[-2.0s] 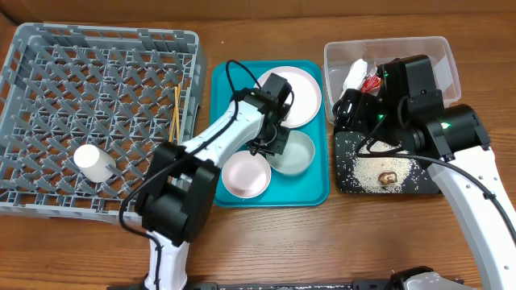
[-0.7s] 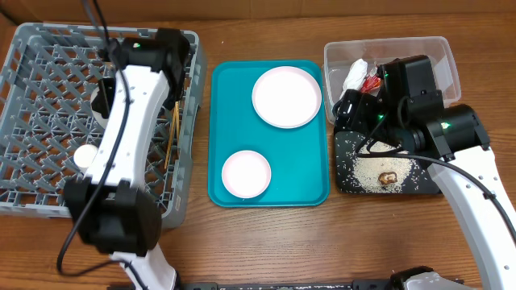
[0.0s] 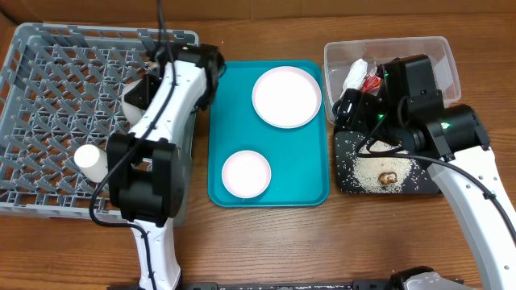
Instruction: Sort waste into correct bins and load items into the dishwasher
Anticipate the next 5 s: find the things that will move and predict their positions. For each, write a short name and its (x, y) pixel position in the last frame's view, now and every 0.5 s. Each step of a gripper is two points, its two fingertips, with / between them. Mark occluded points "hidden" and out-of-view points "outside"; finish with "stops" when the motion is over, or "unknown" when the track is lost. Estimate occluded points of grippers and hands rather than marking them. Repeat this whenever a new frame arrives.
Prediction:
pale grey bowl: (140, 101) (143, 100) (141, 101) (138, 106) (134, 111) (133, 111) (151, 115) (162, 127) (163, 129) (163, 129) hidden
robot's left gripper: (129, 99)/(129, 99) (132, 100)/(134, 101) (130, 94)/(130, 94) (125, 98)/(125, 98) (120, 105)/(120, 105) (122, 105)/(122, 105) (143, 109)/(148, 112) (154, 110)/(188, 123) (224, 112)/(246, 115) (235, 129)/(249, 130) (202, 145)/(238, 149)

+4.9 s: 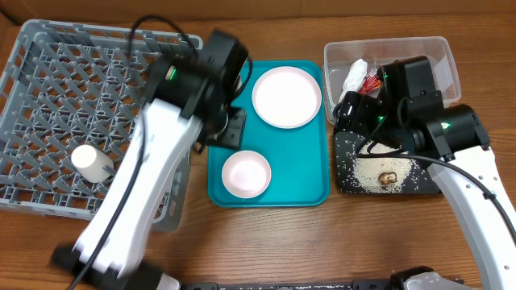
small pink bowl: (246, 174) (246, 174) (242, 173) (242, 173) (207, 157) (150, 131) (92, 105) (83, 105) (87, 108) (90, 107) (91, 106)
robot's left gripper: (205, 137)/(234, 142) (222, 167)/(239, 169) (230, 167)/(244, 169) (215, 158)/(236, 159) (220, 168)/(224, 168) (197, 125)/(197, 125) (72, 99)/(72, 99) (72, 102)/(73, 102) stops

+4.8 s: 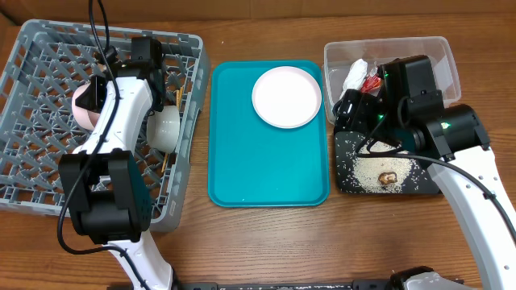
small pink bowl: (91, 106) (91, 106) (96, 105) hidden (128, 119) stops
pink plate: (286, 97) (286, 97) (286, 97) (286, 97) (286, 97) (286, 97) (283, 95) (282, 101) (282, 107) (281, 115) (258, 91)
robot's left gripper: (77, 104)/(77, 104) (72, 103)/(72, 103) (86, 107)/(87, 107) (108, 116)/(120, 118) (168, 81)/(208, 82) (248, 106)/(276, 107) (251, 130)/(268, 126) (247, 121)/(248, 121) (240, 111)/(258, 108) (244, 124)/(251, 122) (235, 106)/(235, 106)

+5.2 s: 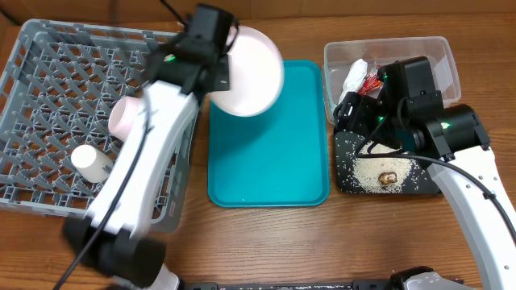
pink plate: (244, 71) (85, 55) (42, 68) (65, 88) (78, 107) (73, 111) stops
robot's left gripper: (198, 73)/(198, 73) (54, 83)/(55, 83) (16, 72)/(16, 72) (36, 73)/(37, 73) (46, 59)/(75, 69) (70, 75)/(131, 78) (60, 154)/(133, 156) (71, 173)/(141, 176) stops
robot's right gripper: (336, 113)/(369, 125) (336, 112)/(369, 124) (336, 111)/(369, 123) (338, 109)/(372, 121) (338, 109)/(372, 121) (348, 105)/(384, 112) (365, 119)/(410, 122) (363, 110)/(410, 114) (376, 147)/(425, 141) (365, 166)/(408, 160) (363, 167)/(405, 161)

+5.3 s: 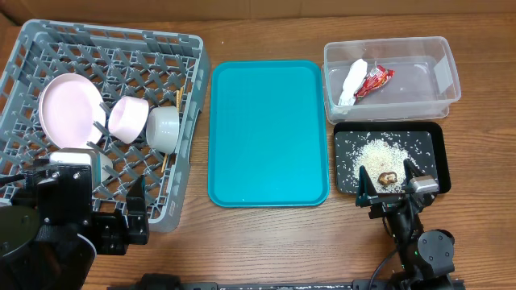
robot's left gripper: (74, 176)/(143, 180) (74, 179)/(143, 183) (55, 158)/(124, 151) (96, 169)/(153, 164) (127, 167)/(174, 165) (139, 170)/(183, 170) stops

